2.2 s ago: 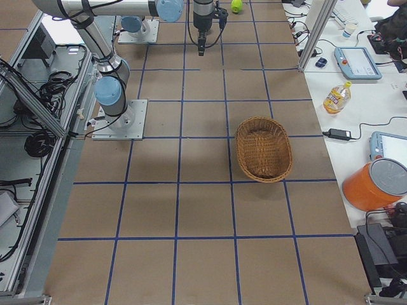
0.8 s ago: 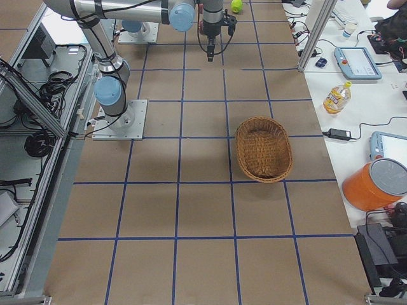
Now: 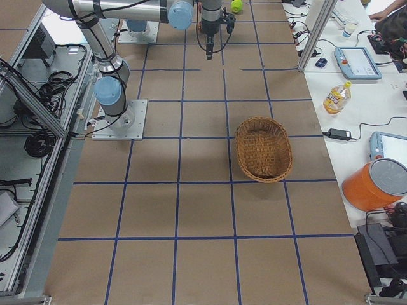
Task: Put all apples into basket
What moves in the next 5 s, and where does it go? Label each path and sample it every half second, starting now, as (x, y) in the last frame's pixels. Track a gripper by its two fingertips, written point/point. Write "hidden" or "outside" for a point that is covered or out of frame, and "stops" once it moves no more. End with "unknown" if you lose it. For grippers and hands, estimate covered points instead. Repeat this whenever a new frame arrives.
robot's left gripper: (215, 9)/(217, 16) (207, 16)/(209, 24) (204, 18)/(207, 25) (204, 21)/(207, 28) (204, 23)/(207, 28) (208, 22)/(212, 27) (215, 30)/(222, 34) (216, 47)/(225, 51) (213, 58)/(223, 62) (216, 48)/(227, 52) (213, 21)/(220, 27)

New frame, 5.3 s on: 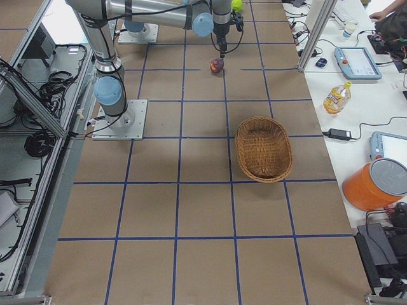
dark red apple: (217, 65) (217, 65) (217, 65) (217, 65) (217, 65) (217, 65) (217, 65) (216, 65) (218, 64) (222, 60) (236, 81)
red-yellow apple: hidden hidden hidden (203, 7) (203, 7) (206, 6) (211, 5) (215, 4) (218, 4) hidden hidden
robot's left gripper: (210, 3)/(212, 9) outside outside/(205, 1) (207, 1)/(206, 7) (205, 5)/(203, 11) (205, 4)/(204, 10) outside/(211, 5) (215, 0)/(218, 6) (218, 7)/(223, 12) (220, 22)/(227, 26) (221, 45)/(230, 49)
robot's right gripper: (219, 44)/(222, 57) (216, 47)/(223, 57) (211, 50)/(219, 60) (214, 54)/(223, 64) (215, 59)/(224, 67) (214, 59)/(224, 68) (213, 58)/(223, 67) (213, 60)/(222, 68) (213, 61)/(221, 69) (219, 56)/(227, 64) (238, 71)/(243, 82)

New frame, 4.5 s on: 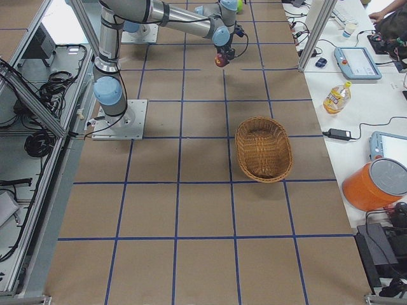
dark red apple: (221, 60) (236, 80) (249, 105) (258, 137) (263, 157) (263, 161) (264, 165) (264, 170) stops
robot's left gripper: (220, 21)/(227, 26) (221, 45)/(230, 49) (219, 63)/(228, 68) (219, 61)/(229, 66) (222, 45)/(232, 49) (222, 26)/(227, 30) (220, 14)/(223, 20) (228, 1)/(228, 8) outside outside/(237, 2) outside/(235, 6)
robot's right gripper: (219, 56)/(227, 64) (237, 71)/(242, 81) (251, 98)/(251, 111) (261, 134)/(259, 148) (266, 152)/(263, 166) (265, 156)/(264, 171) (262, 146)/(261, 162) (255, 105)/(256, 120) (247, 63)/(245, 75) (232, 51)/(229, 61) (226, 57)/(223, 68)

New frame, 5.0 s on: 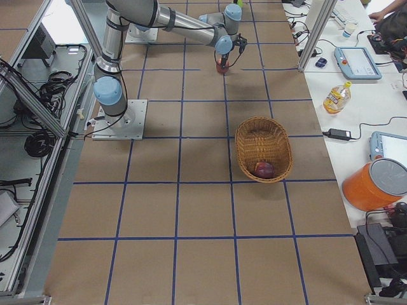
red-yellow apple: (222, 65) (222, 65) (222, 65) (222, 65) (233, 63) (244, 68) (254, 97) (258, 119) (262, 141) (262, 146) (261, 148)
green apple: (237, 6) (236, 4) (235, 2) (233, 1) hidden hidden hidden hidden (224, 63) hidden hidden
robot's left gripper: outside/(235, 6) (237, 2)/(235, 9) (237, 2)/(236, 7) outside/(234, 2) (230, 1)/(232, 4) (232, 12)/(236, 15) (234, 35)/(241, 38) (223, 59)/(230, 62) (220, 61)/(228, 63) (225, 52)/(234, 55) (223, 27)/(231, 32)
robot's right gripper: (226, 58)/(223, 68) (225, 58)/(222, 68) (225, 59)/(223, 70) (224, 60)/(222, 70) (230, 53)/(227, 63) (249, 61)/(246, 72) (256, 93)/(256, 105) (261, 119)/(263, 132) (264, 137)/(267, 149) (262, 141)/(265, 155) (258, 130)/(261, 146)

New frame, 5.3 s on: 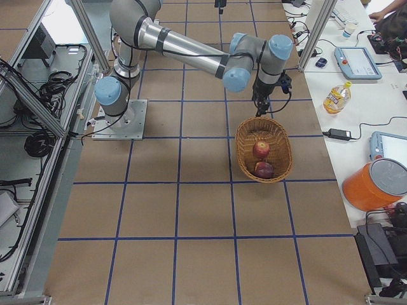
green apple: hidden (225, 65) (225, 65) (225, 65) (225, 65) (225, 65) (225, 65) (224, 65) (224, 65) (231, 64) (238, 63)
robot's left gripper: (217, 9)/(221, 15) outside/(216, 1) outside outside outside outside outside outside stops
robot's right gripper: (254, 102)/(258, 117) (244, 63)/(247, 76) (229, 49)/(232, 61) (222, 52)/(227, 62) (220, 55)/(227, 65) (218, 54)/(226, 64) (220, 54)/(228, 64) (221, 55)/(230, 65) (222, 58)/(230, 68) (223, 62)/(230, 70) (229, 58)/(236, 65)

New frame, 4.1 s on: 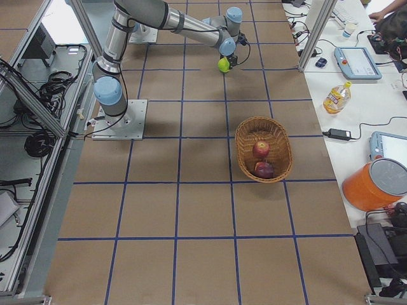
green apple: (225, 65) (232, 64) (239, 63) (245, 72) (250, 94) (256, 116) (256, 125) (254, 128) (251, 131) stops
robot's right gripper: (222, 59)/(230, 68) (223, 62)/(230, 70) (231, 57)/(238, 65) (250, 67)/(254, 77) (258, 98)/(261, 109) (259, 117)/(262, 129) (257, 123)/(259, 135) (256, 121)/(259, 135) (248, 100)/(250, 115) (235, 62)/(233, 76) (213, 45)/(212, 57)

